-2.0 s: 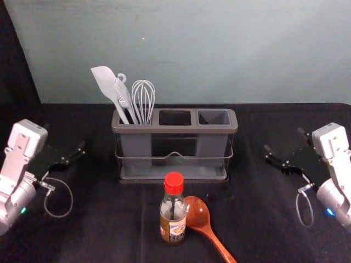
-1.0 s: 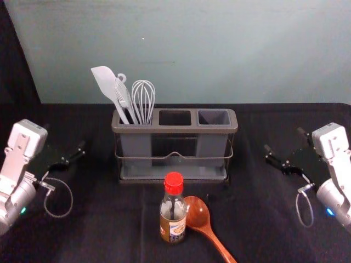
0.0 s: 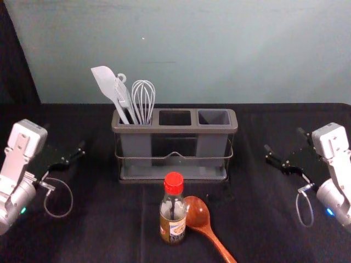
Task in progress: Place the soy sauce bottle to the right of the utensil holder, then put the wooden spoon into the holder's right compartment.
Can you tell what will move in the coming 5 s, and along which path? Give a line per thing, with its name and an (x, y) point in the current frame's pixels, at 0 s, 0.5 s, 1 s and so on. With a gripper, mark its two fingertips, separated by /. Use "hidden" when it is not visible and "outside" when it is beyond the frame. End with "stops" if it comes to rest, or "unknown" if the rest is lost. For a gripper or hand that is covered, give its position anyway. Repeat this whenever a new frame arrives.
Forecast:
robot's right gripper: (266, 147)/(297, 130) (269, 139)/(302, 120) (279, 151)/(312, 127) (251, 188)/(275, 151) (209, 219)/(226, 177) (181, 223)/(198, 181) (164, 206)/(180, 170) (154, 194)/(172, 160) (153, 193)/(171, 160) (156, 185)/(167, 165) (158, 182)/(165, 168)

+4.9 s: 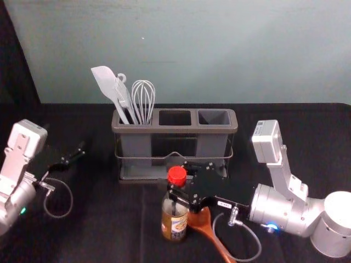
soy sauce bottle with red cap: (175, 205) (173, 201) (233, 189) (280, 176) (284, 156) (267, 145) (259, 144) (255, 143) (253, 143) stops
robot's right gripper: (159, 182)/(166, 169) (160, 178)/(168, 164) (224, 166)/(234, 152) (274, 150)/(284, 139) (283, 129)/(294, 122) (259, 114)/(270, 107) (251, 116)/(261, 109) (247, 115)/(258, 109) (245, 114)/(255, 108) (244, 115)/(254, 109) (239, 118)/(259, 106)

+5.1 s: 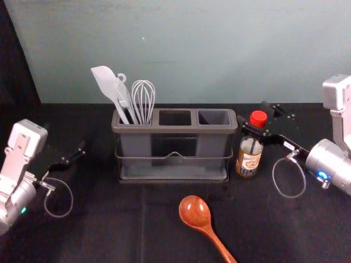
robot's right gripper: (238, 119)/(261, 105) (242, 111)/(270, 94) (242, 106)/(271, 85) (228, 135)/(254, 107) (201, 186)/(224, 158) (190, 218)/(211, 190) (184, 220)/(205, 194) (181, 219)/(202, 193) (179, 221)/(199, 194) (178, 224)/(198, 197) (178, 227)/(198, 199)

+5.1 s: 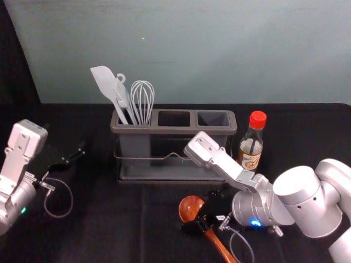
wooden spoon: (207, 228) (206, 229) (203, 224) (204, 206) (211, 181) (218, 150) (222, 109) (218, 77) (211, 63) (208, 57) (208, 62)
robot's right gripper: (178, 227)/(198, 199) (178, 226)/(198, 199) (180, 224)/(196, 201) (175, 192)/(194, 166) (182, 169)/(204, 140) (193, 132)/(220, 102) (199, 87)/(227, 58) (193, 52)/(221, 26) (185, 37)/(212, 12) (183, 31)/(210, 8) (184, 38)/(210, 16)

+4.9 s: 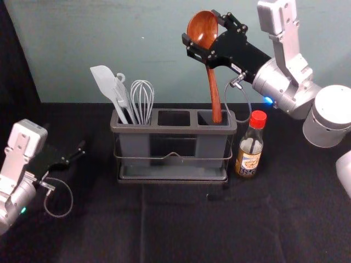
wooden spoon: (208, 59) (210, 71) (212, 81) (217, 90) (215, 101) (212, 109) (211, 116) (212, 119) (211, 119) (207, 119) (206, 118)
robot's right gripper: (184, 37)/(210, 15) (186, 50)/(211, 28) (192, 60)/(216, 37) (200, 68)/(224, 46) (199, 80)/(222, 59) (192, 91)/(215, 71) (194, 97)/(216, 76) (196, 100)/(217, 79) (195, 102)/(217, 81) (194, 104)/(219, 79) (202, 98)/(230, 73)

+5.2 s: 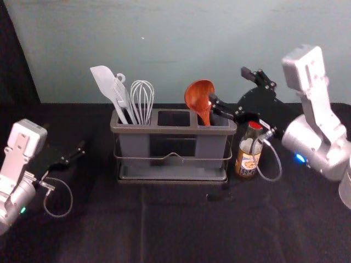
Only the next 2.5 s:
robot's right gripper: (210, 95)/(242, 71) (238, 119)/(275, 98) (248, 152)/(285, 135) (243, 172)/(277, 159) stops

